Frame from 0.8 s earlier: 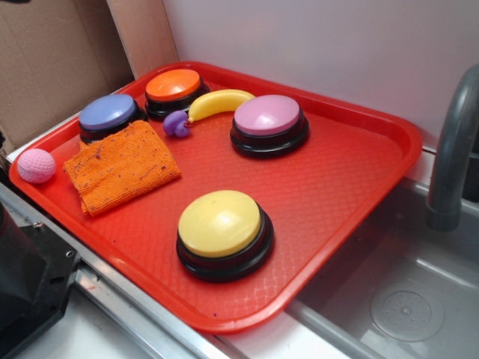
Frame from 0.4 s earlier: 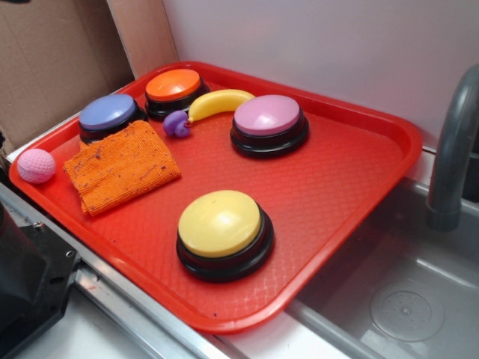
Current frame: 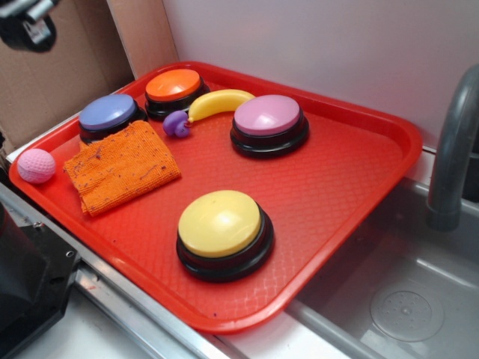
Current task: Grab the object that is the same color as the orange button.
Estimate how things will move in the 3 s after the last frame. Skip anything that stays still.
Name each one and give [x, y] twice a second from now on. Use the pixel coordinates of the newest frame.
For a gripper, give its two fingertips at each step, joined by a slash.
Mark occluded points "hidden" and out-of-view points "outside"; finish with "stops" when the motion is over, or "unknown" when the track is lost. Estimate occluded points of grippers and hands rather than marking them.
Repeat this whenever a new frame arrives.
orange folded cloth: [122, 167] [122, 167] [122, 167] [124, 167] [123, 168] [106, 142] [95, 126]
robot's right gripper: outside/[40, 43] [24, 93]/[76, 99] [56, 127]/[100, 135] [95, 159]/[134, 163] [108, 166]/[134, 170] [93, 148]/[109, 149] [84, 64]/[102, 63]

